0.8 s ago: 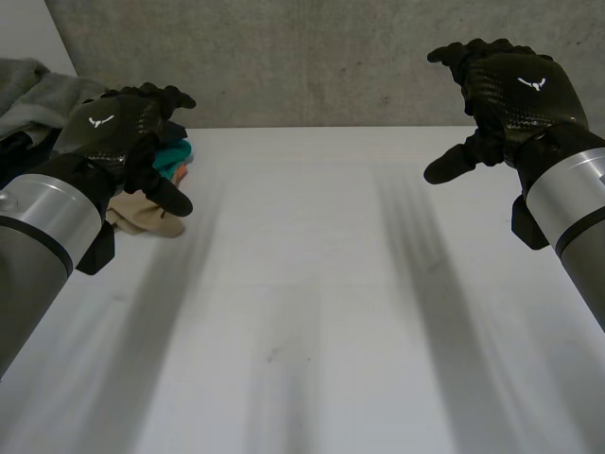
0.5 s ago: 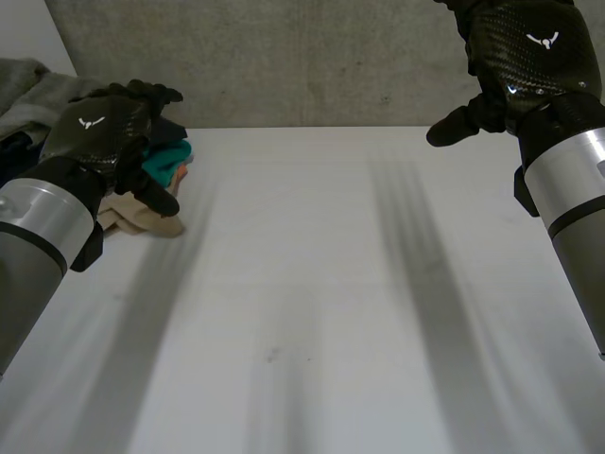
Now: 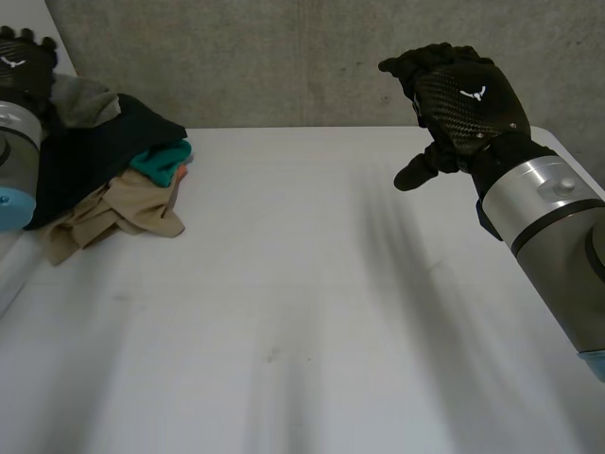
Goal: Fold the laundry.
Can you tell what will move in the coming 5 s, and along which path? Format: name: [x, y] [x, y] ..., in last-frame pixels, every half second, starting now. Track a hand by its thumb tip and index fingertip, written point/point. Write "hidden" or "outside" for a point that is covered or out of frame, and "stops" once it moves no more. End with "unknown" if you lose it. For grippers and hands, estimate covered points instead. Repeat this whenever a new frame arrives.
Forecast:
grey towel: [45, 99] [49, 98] [233, 107] [302, 222] [299, 258] [286, 268] [325, 239] [343, 235] [343, 228] [356, 201] [360, 175]
left robot hand: [59, 125]/[50, 42] [21, 121]/[9, 61] [204, 75]/[202, 30] [240, 207]/[255, 116] [238, 261]/[258, 175] [237, 284]/[258, 219] [182, 204]/[190, 170] [173, 217]/[184, 165] [196, 273]/[211, 204] [199, 293]/[216, 217] [206, 288]/[216, 233]
right robot hand: [398, 184]/[381, 66] [395, 199]/[374, 87] [424, 174]/[414, 59] [427, 243]/[405, 151] [377, 229]/[356, 169] [315, 188]/[300, 161] [393, 130]/[386, 114] [458, 177]/[444, 121] [450, 180]/[431, 113] [424, 118]/[405, 75] [408, 80]/[389, 52]

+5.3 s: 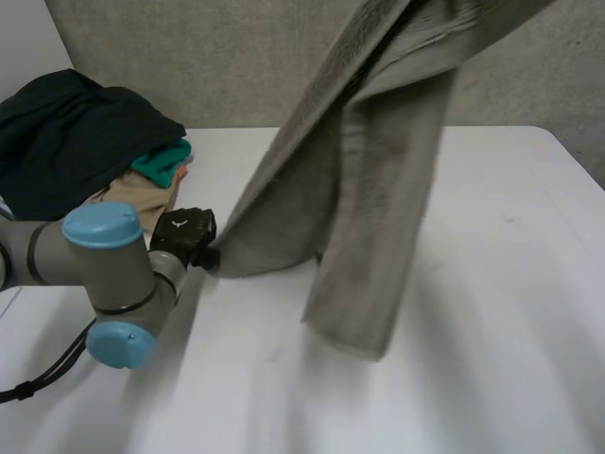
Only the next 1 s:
grey towel: [354, 161] [386, 179] [345, 118]
left robot hand: [215, 261]/[214, 246] [117, 127]/[115, 104] [106, 24]/[108, 5]

